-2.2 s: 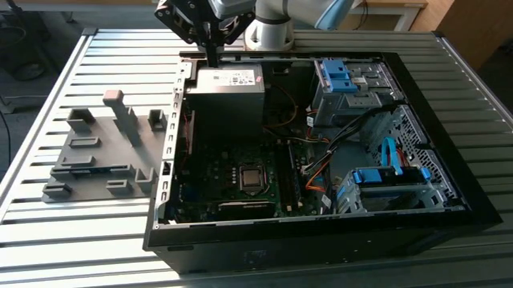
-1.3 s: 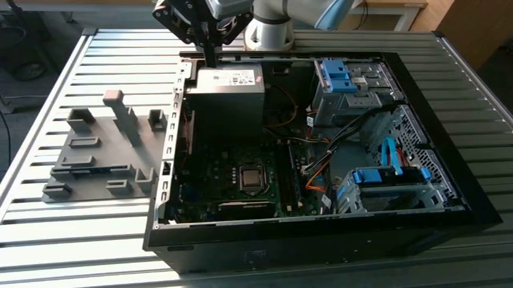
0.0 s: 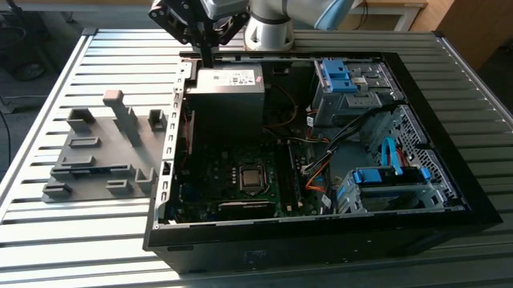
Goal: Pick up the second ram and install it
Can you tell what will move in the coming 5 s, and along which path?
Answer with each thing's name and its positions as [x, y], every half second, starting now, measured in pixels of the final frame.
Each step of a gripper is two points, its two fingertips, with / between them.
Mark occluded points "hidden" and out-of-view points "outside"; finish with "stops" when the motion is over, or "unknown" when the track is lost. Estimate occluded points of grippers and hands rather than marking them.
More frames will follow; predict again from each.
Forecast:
gripper: [210, 66]/[210, 66] [209, 66]/[209, 66] [208, 66]/[208, 66] [206, 66]/[206, 66] [204, 66]/[204, 66] [203, 66]/[203, 66] [202, 66]/[201, 66] [200, 67]/[199, 67] [198, 67]/[198, 67] [197, 67]/[197, 67] [194, 67]/[194, 67]

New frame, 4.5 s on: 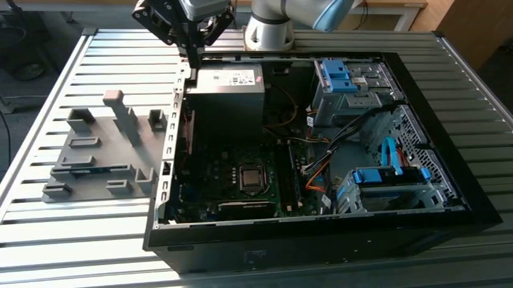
gripper: [197, 67]/[197, 67] [194, 67]/[194, 67] [192, 67]/[192, 67] [191, 67]/[190, 67] [189, 67]/[189, 67] [188, 67]/[187, 67] [186, 67]/[185, 67] [183, 68]/[183, 68] [180, 68]/[179, 68] [176, 68]/[175, 68] [171, 68]/[170, 68]

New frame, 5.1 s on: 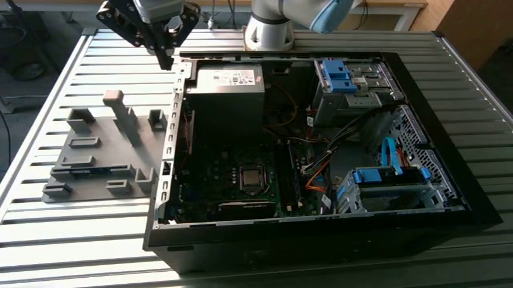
gripper: [169, 68]/[169, 68] [164, 68]/[164, 68] [160, 68]/[160, 68] [156, 69]/[155, 69] [149, 69]/[149, 69] [142, 69]/[141, 69] [133, 69]/[132, 69] [122, 69]/[121, 69] [112, 70]/[112, 70] [107, 70]/[106, 70] [104, 70]/[104, 70]

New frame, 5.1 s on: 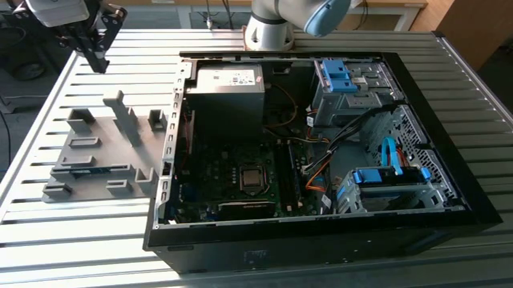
gripper: [103, 70]/[103, 70] [101, 70]/[100, 70] [97, 70]/[97, 70] [93, 70]/[93, 70] [89, 71]/[88, 71] [82, 71]/[81, 71] [74, 72]/[74, 72] [65, 77]/[64, 77] [54, 79]/[54, 79] stops

